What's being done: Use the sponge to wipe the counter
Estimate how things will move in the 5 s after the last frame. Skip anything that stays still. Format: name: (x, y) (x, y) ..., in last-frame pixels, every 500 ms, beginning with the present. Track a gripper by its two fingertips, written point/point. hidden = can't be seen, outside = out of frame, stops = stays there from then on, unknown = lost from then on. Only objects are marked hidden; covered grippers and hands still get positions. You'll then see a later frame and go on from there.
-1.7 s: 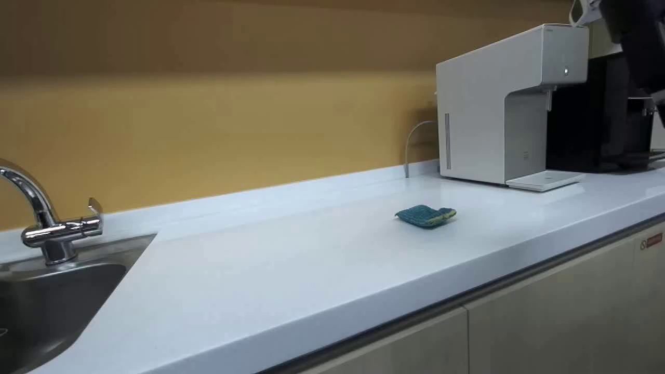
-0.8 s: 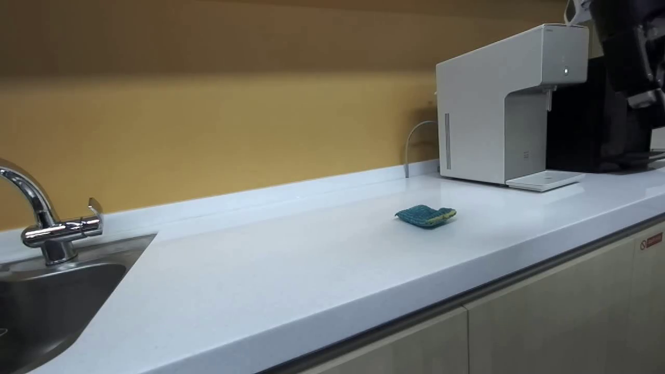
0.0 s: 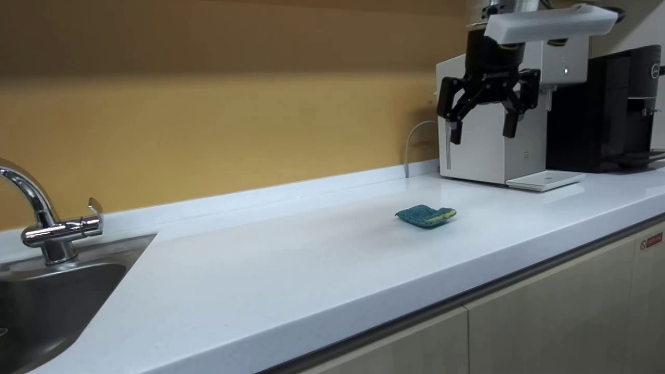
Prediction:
green and yellow sponge: (425, 216) (425, 216) (425, 216) (425, 216) (426, 216) (426, 216) (426, 216) (443, 219) (476, 225) (467, 222) (421, 217)
gripper: (505, 136)/(456, 142) (495, 143)/(448, 150) (466, 156)/(425, 165) (450, 173)/(413, 182) (446, 196)/(412, 206) (436, 212)/(416, 218) (430, 215)/(427, 216) (445, 218)/(442, 219) (483, 226)/(480, 226) (474, 223)/(470, 223) (417, 209)/(414, 210)

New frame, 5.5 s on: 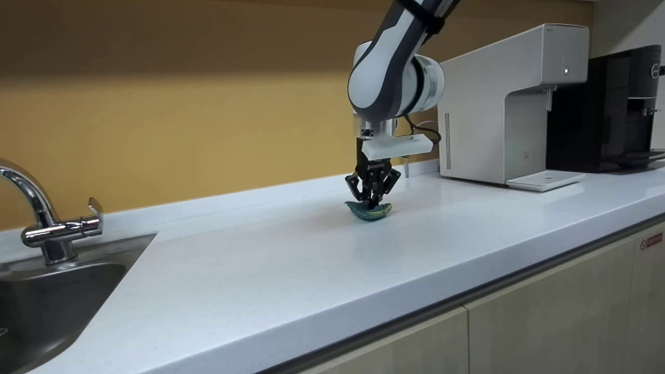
green and yellow sponge: (369, 210) (387, 221) (399, 220) (409, 214) (412, 210) (384, 218) (401, 230) (434, 236) (431, 226) (413, 217) (406, 218)
gripper: (374, 211)/(371, 212) (383, 221)/(380, 221) (426, 226)/(423, 227) (456, 214)/(453, 215) (416, 210)/(413, 210) (384, 217)/(382, 218) (404, 230)/(402, 231) (440, 237)/(437, 238) (434, 226)/(431, 227) (418, 216)/(412, 218) (427, 203)/(402, 208)

